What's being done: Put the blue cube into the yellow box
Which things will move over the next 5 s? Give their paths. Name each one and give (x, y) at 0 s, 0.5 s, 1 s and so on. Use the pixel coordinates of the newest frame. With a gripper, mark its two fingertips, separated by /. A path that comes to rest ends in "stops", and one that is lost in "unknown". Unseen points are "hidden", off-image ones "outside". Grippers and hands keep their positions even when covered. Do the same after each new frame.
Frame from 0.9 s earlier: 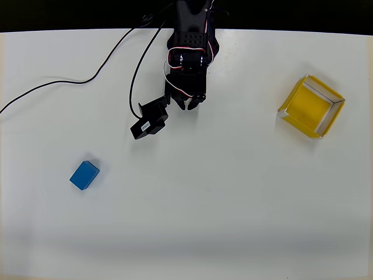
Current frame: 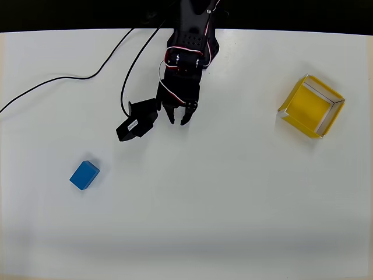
blue cube: (85, 175) (85, 175) (85, 175) (85, 175) (85, 175) (85, 175) (84, 175) (85, 176) (95, 183) (127, 202) (201, 216)
gripper: (175, 123)/(178, 123) (136, 132)/(162, 151) (100, 136)/(125, 163) (74, 145)/(97, 173) (64, 155)/(86, 184) (68, 168)/(91, 194) (67, 173)/(85, 192) (71, 175)/(86, 190) (76, 178)/(88, 189) (112, 210)/(129, 217) (191, 233)/(212, 233)

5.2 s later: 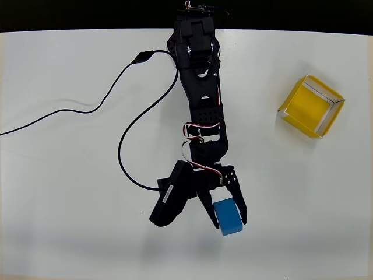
blue cube: (228, 216) (289, 180) (322, 133) (319, 113) (320, 109) (319, 108) (312, 104) (308, 99) stops
gripper: (219, 231)/(239, 228) (295, 195)/(312, 184) (332, 141)/(344, 126) (314, 121)/(327, 108) (321, 117)/(335, 105) (314, 115)/(326, 102) (312, 117)/(329, 100) (321, 125)/(333, 109) (284, 167)/(284, 167) (211, 167)/(211, 167) (185, 139)/(185, 139)

